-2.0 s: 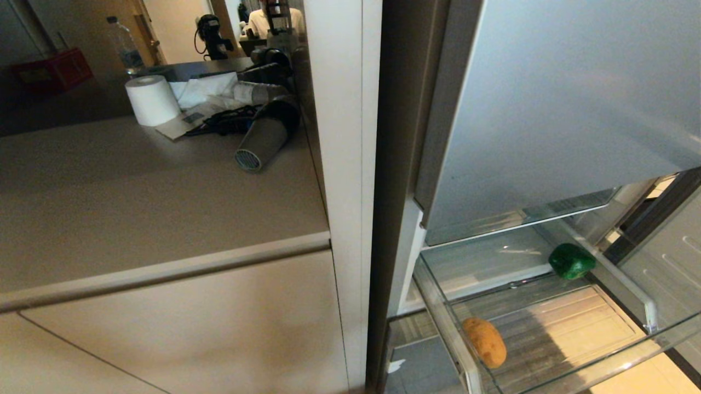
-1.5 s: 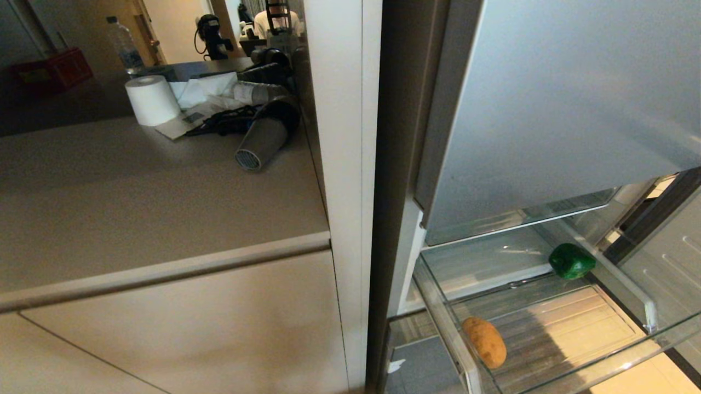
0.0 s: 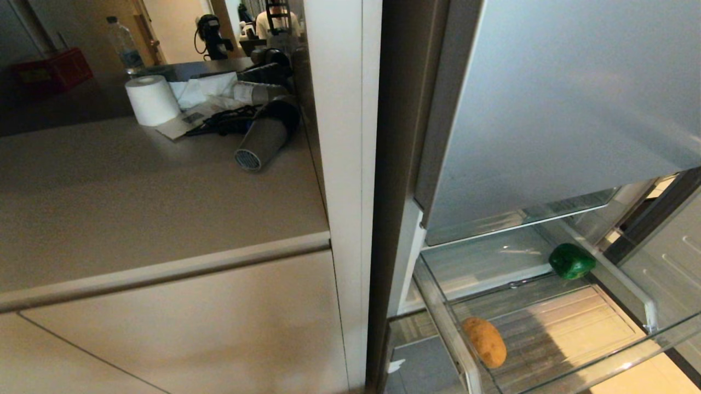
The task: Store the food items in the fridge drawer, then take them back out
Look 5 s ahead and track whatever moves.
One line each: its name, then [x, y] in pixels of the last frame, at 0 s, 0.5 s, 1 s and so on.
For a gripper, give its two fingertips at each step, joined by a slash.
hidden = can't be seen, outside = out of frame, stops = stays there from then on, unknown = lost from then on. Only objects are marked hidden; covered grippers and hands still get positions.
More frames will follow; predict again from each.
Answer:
robot's right gripper: outside outside outside outside outside outside outside outside outside [591, 367]/[592, 367] [534, 338]/[535, 337]

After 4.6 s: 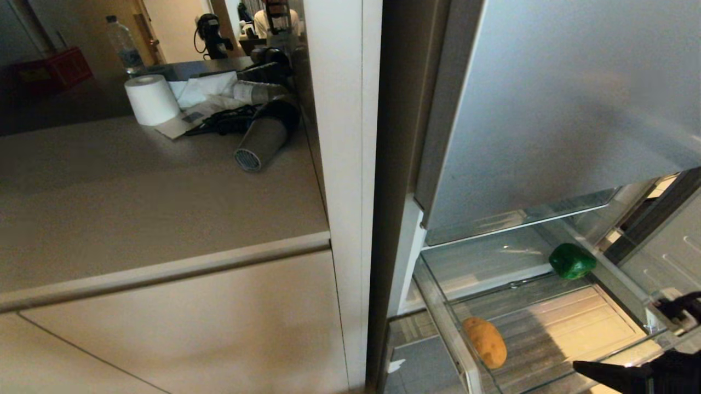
robot's right gripper: [577, 361]/[578, 361] [529, 335]/[530, 335] [506, 328]/[506, 327] [490, 320]/[490, 320] [484, 324]/[497, 317] [476, 338]/[504, 324] [472, 347]/[505, 331] [474, 353]/[510, 335] [468, 349]/[505, 332] [464, 346]/[501, 328] [469, 347]/[507, 329]

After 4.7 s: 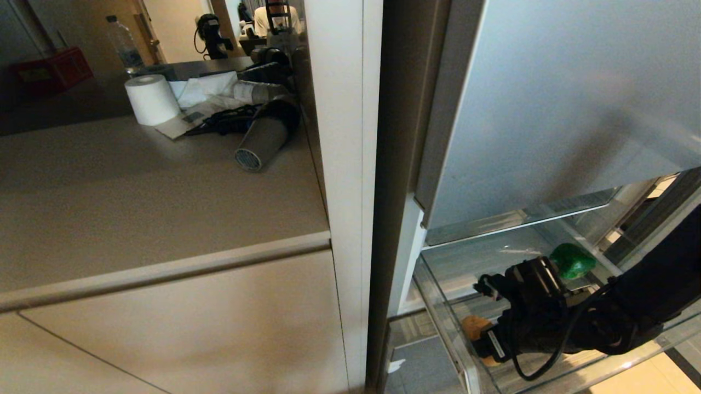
brown potato: [483, 341] [484, 341] [484, 339] [484, 338] [484, 338] [485, 338] [493, 331] [516, 327] [580, 338] [658, 352] hidden
robot's right gripper: [465, 346]/[502, 328] [471, 348]/[510, 330] [470, 345]/[508, 325] [468, 343]/[505, 322] [466, 345]/[503, 322] [472, 343]/[498, 327] [477, 338]/[499, 325] [499, 335]/[522, 320] [543, 349]/[570, 329] [659, 359]/outside outside

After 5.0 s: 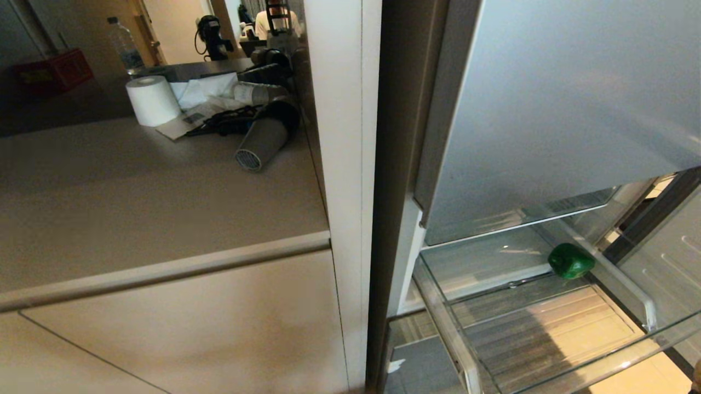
robot's right gripper: outside outside outside outside outside outside outside outside outside outside [652, 282]/[655, 247]

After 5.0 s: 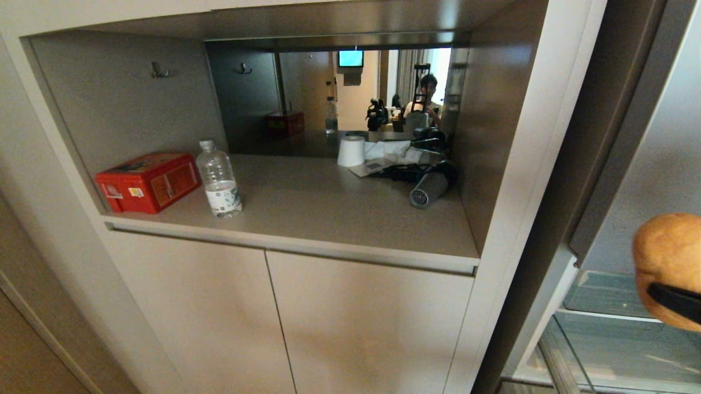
brown potato: [679, 273] [473, 228] [426, 195] [400, 177] [393, 187] [390, 191] [389, 196] stops
robot's right gripper: [652, 282]/[655, 247] [451, 235]/[471, 218] [399, 180]/[425, 176] [383, 179]/[408, 177] [383, 189]/[406, 186] [382, 193]/[408, 189] [380, 193]/[415, 188] [381, 178]/[422, 172] [421, 153]/[428, 151] [571, 152]/[572, 152] outside

